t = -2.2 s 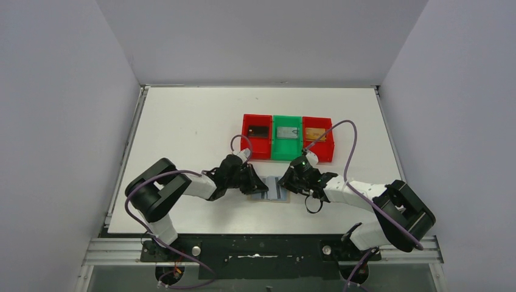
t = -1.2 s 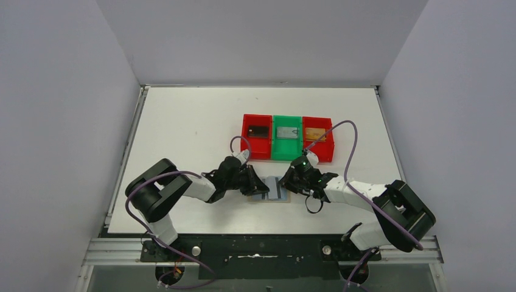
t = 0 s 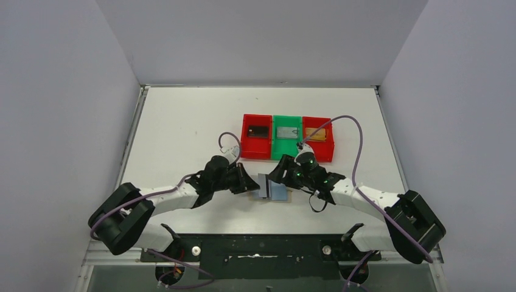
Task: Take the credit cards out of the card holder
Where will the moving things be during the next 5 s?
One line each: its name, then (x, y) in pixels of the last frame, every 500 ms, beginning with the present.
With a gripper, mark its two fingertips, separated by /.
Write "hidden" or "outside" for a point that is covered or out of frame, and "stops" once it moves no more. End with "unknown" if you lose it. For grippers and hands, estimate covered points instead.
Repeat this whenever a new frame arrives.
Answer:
silver card with black stripe: (263, 186) (257, 174) (256, 173) (258, 173) (259, 172) (261, 168) hidden hidden hidden hidden hidden
robot's left gripper: (259, 186)/(259, 186) (252, 177)/(252, 177) (251, 176)/(251, 176) (252, 175)/(252, 175) (251, 175)/(251, 175) (244, 174)/(250, 173) (235, 176)/(245, 173) (230, 176)/(241, 174) (227, 176)/(239, 174) stops
robot's right gripper: (269, 176)/(279, 180) (261, 171)/(270, 173) (260, 168)/(264, 169) (260, 167)/(261, 167) (260, 168)/(260, 168) (263, 163)/(263, 163) (293, 139)/(293, 139) (287, 136)/(287, 136) (285, 132)/(285, 132) (284, 129)/(284, 128) (286, 131)/(286, 126)

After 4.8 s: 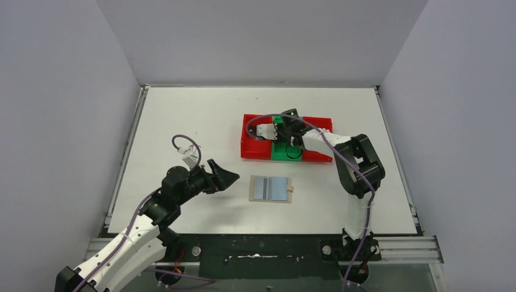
robot's left gripper: (225, 177)/(238, 175) (227, 178)/(239, 176) (229, 180)/(241, 177) (229, 179)/(241, 176) (229, 180)/(240, 177) (220, 176)/(230, 172) (211, 176)/(221, 170) (214, 177)/(225, 172) (225, 179)/(235, 174) (231, 186)/(241, 182) (222, 179)/(232, 174)
robot's right gripper: (285, 131)/(285, 128) (288, 133)/(289, 123) (286, 122)/(291, 110) (279, 133)/(298, 130) (265, 171)/(277, 174) (253, 181)/(268, 181) (255, 185)/(264, 184) (260, 184)/(260, 184) (261, 186)/(261, 186) (261, 184)/(261, 185) (249, 187)/(261, 186)

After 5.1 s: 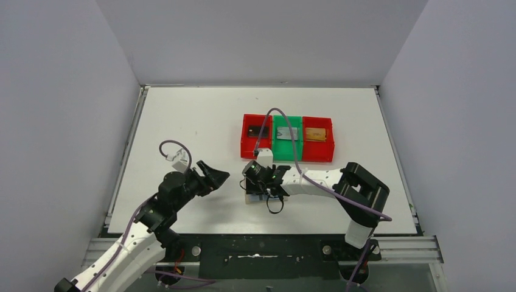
robot's left gripper: (218, 178)/(228, 174) (215, 180)/(225, 175) (218, 182)/(228, 177) (230, 183)/(240, 179) (242, 189)/(251, 186) (253, 188)/(257, 187) (256, 188)/(260, 186) (256, 187)/(260, 186) (259, 187)/(259, 187) (256, 191)/(256, 191) (254, 192)/(256, 192)
robot's right gripper: (251, 187)/(263, 187) (252, 184)/(254, 183) (256, 183)/(256, 183) (258, 181)/(258, 181) (260, 180)/(260, 180) (260, 181)/(260, 181) (262, 183)/(262, 183) (261, 182)/(261, 182) (261, 182)/(261, 182) (263, 178)/(269, 180) (265, 186)/(268, 187)

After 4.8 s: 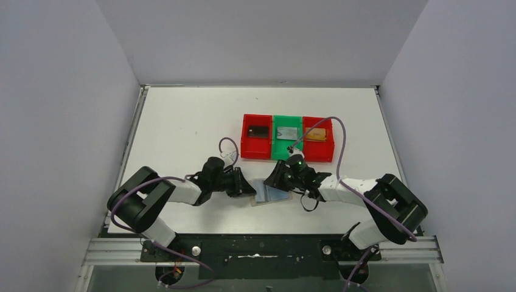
robot's left gripper: (255, 192)/(256, 192) (255, 193)/(255, 192) (255, 193)/(255, 193) (255, 193)/(255, 193) (264, 185)/(266, 184) (275, 190)/(279, 190) (281, 191)/(285, 190) (271, 189)/(276, 189) (257, 195)/(262, 195) (256, 197)/(261, 196) (236, 185)/(243, 183)
robot's right gripper: (265, 183)/(268, 184) (264, 187)/(266, 188) (259, 186)/(260, 187) (269, 187)/(273, 189) (282, 183)/(289, 186) (291, 180)/(299, 184) (291, 180)/(300, 184) (282, 186)/(289, 190) (279, 188)/(284, 191) (267, 186)/(274, 188) (251, 183)/(259, 184)

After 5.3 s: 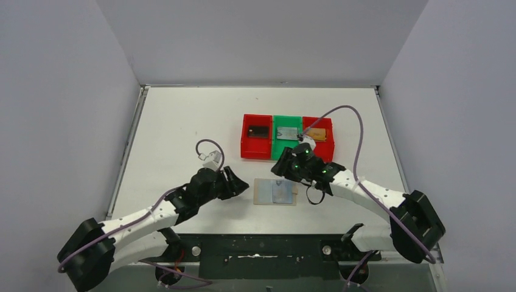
silver card with printed emblem: (283, 192) (283, 192) (283, 192) (283, 192) (281, 192) (279, 191) (279, 191) (278, 191) (275, 190) (267, 185) (260, 175)
robot's left gripper: (241, 187)/(248, 185) (267, 186)/(273, 184) (271, 188)/(276, 187) (271, 192)/(276, 191) (275, 195)/(275, 195) (274, 195)/(274, 195) (273, 194)/(275, 193) (275, 194)/(275, 194) (269, 192)/(269, 192) (263, 187)/(263, 187) (255, 176)/(255, 176)
robot's right gripper: (273, 170)/(281, 173) (288, 182)/(293, 184) (285, 187)/(288, 188) (286, 188)/(288, 189) (286, 188)/(288, 189) (286, 188)/(288, 188) (286, 188)/(288, 188) (286, 188)/(288, 188) (286, 187)/(289, 189) (279, 177)/(288, 181) (265, 173)/(274, 176)

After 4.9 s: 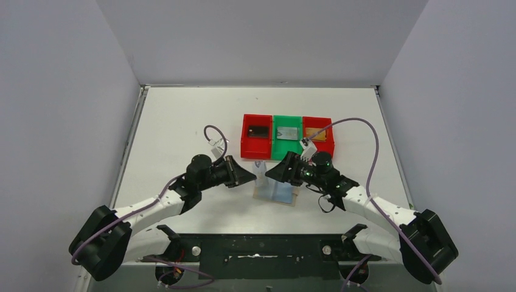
silver card with printed emblem: (260, 175) (260, 177) (260, 176) (260, 175) (261, 176) (277, 148) hidden hidden hidden hidden (286, 133)
robot's left gripper: (256, 176)/(256, 176) (256, 180)/(256, 180) (255, 179)/(255, 179) (255, 177)/(255, 177) (253, 177)/(255, 176) (235, 174)/(244, 172) (224, 177)/(237, 175) (221, 179)/(234, 176) (219, 178)/(232, 175) (219, 178)/(232, 175) (214, 171)/(229, 167)
robot's right gripper: (267, 173)/(276, 176) (262, 172)/(266, 172) (262, 170)/(263, 170) (262, 172)/(262, 172) (262, 172)/(262, 172) (287, 136)/(287, 136) (287, 138)/(287, 138) (284, 135)/(284, 135) (285, 132)/(286, 131) (286, 136)/(287, 125) (284, 122)/(298, 104)

